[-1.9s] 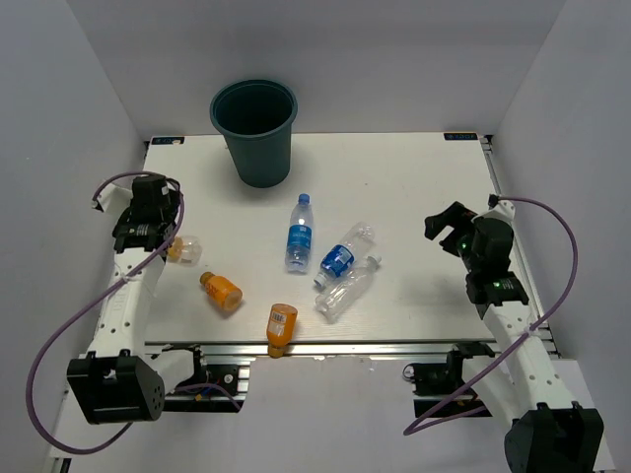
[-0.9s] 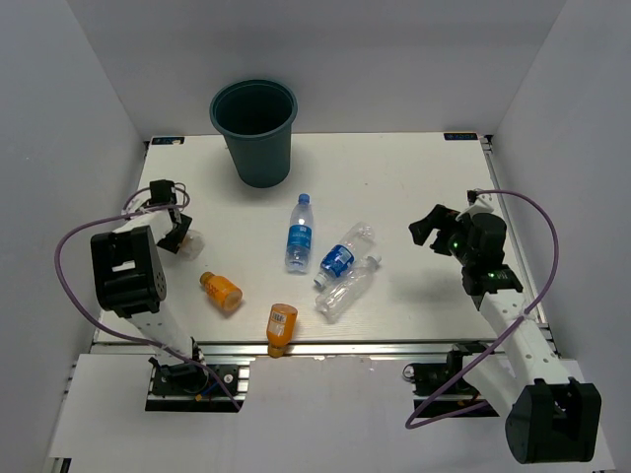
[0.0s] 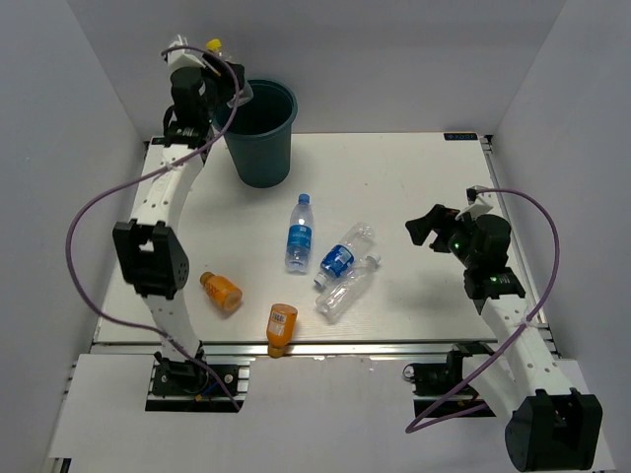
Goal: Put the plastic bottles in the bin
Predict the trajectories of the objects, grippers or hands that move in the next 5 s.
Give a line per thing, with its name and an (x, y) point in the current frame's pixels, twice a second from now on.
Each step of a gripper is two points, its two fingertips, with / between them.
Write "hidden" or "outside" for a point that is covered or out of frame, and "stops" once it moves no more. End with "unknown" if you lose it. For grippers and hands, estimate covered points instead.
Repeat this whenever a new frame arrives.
blue-label bottle with blue cap: (300, 235) (300, 235) (300, 235) (298, 233) (292, 231) (264, 124) (255, 86) hidden (266, 139) stops
orange bottle: (222, 291) (222, 291) (222, 291) (222, 291) (222, 291) (222, 291) (222, 291) (220, 293) (220, 290) (204, 197) (220, 97)
robot's left gripper: (226, 79)/(243, 67) (228, 89)/(252, 73) (186, 187)/(208, 164) (183, 266)/(202, 239) (189, 285)/(208, 259) (195, 291)/(214, 266) (197, 297)/(217, 272) (203, 300)/(222, 275) (209, 296)/(223, 278) (191, 200)/(206, 180) (205, 85)/(224, 71)
robot's right gripper: (408, 222)/(433, 225) (383, 231)/(408, 226) (324, 216)/(352, 208) (294, 235)/(322, 230) (283, 241)/(298, 237) (246, 159)/(259, 147) (240, 104)/(269, 93) (248, 83)/(279, 71) (310, 133)/(343, 122) (390, 196)/(420, 200) (405, 199)/(437, 204)

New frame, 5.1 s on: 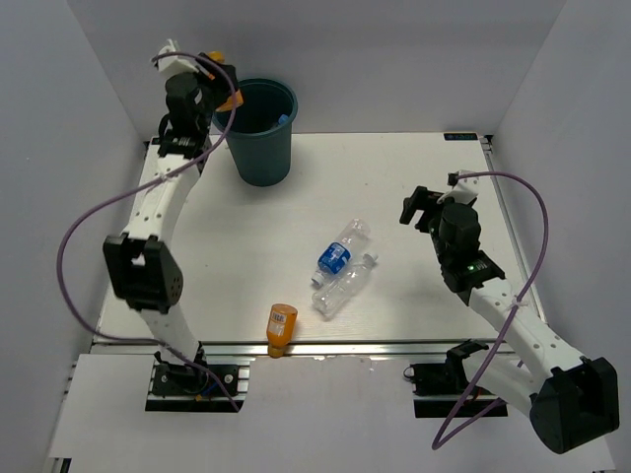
orange bottle: (224, 84) (253, 132) (261, 134) stops
orange bottle with barcode label: (280, 329) (280, 329) (280, 329) (280, 329) (282, 326) (277, 313) (265, 224) (257, 96) (253, 120) (248, 130) (245, 139)
robot's left gripper: (212, 80)/(232, 67) (228, 89)/(252, 73) (268, 218)/(296, 212) (267, 305)/(295, 305) (267, 329)/(296, 333) (269, 317)/(295, 321) (252, 238)/(280, 233) (234, 102)/(263, 92) (218, 105)/(246, 94) (230, 86)/(263, 76) (259, 186)/(286, 191)
robot's right gripper: (406, 199)/(438, 203) (404, 205)/(436, 208) (398, 209)/(429, 209) (394, 213)/(425, 212) (392, 215)/(423, 214) (393, 217)/(424, 216) (393, 217)/(424, 216) (394, 217)/(425, 215) (388, 218)/(418, 216) (375, 233)/(402, 230) (350, 259)/(375, 262)

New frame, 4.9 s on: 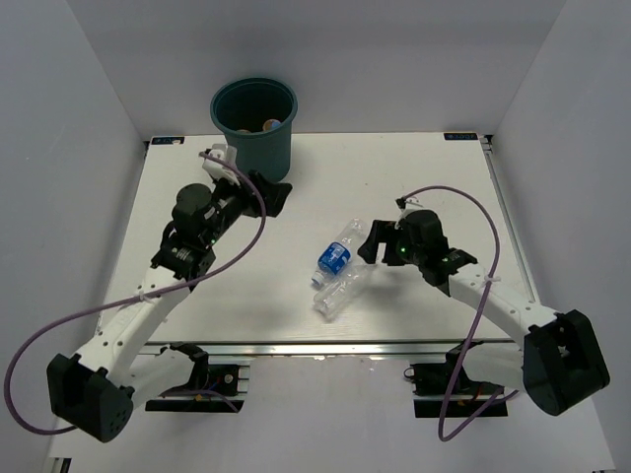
clear unlabelled bottle: (345, 287) (343, 286) (345, 288) (357, 271) (351, 246) (345, 235) (342, 223) (316, 174) (255, 98) stops
robot's left gripper: (261, 178)/(289, 183) (259, 198)/(287, 199) (258, 200)/(287, 201) (262, 200)/(289, 203) (325, 235)/(340, 250) (338, 241)/(353, 256) (344, 236)/(353, 243) (312, 176)/(326, 179) (242, 83)/(258, 78) (232, 90)/(261, 82) (215, 118)/(246, 109)
robot's right gripper: (358, 251)/(383, 251) (345, 263)/(369, 273) (344, 267)/(364, 279) (357, 249)/(376, 260) (347, 229)/(367, 228) (335, 216)/(354, 211) (337, 212)/(361, 208) (367, 177)/(396, 177) (369, 223)/(397, 220) (358, 234)/(385, 232) (333, 248)/(361, 253)

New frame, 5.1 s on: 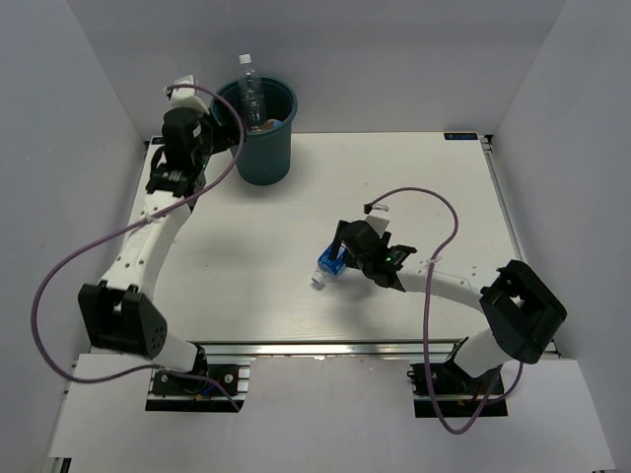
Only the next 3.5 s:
blue-label bottle with white cap: (341, 252) (338, 253) (331, 249) (311, 240) (302, 222) (273, 174) (244, 126) (242, 112)
robot's left gripper: (210, 129)/(241, 119) (203, 166)/(234, 157) (240, 177)/(267, 171) (293, 201)/(317, 202) (291, 186)/(311, 185) (227, 97)/(250, 88) (194, 80)/(216, 63) (197, 86)/(224, 68)
robot's right gripper: (333, 248)/(361, 255) (322, 251)/(349, 258) (316, 254)/(337, 249) (294, 243)/(311, 229) (293, 240)/(314, 222) (321, 233)/(346, 215) (345, 224)/(372, 213) (358, 219)/(385, 213)

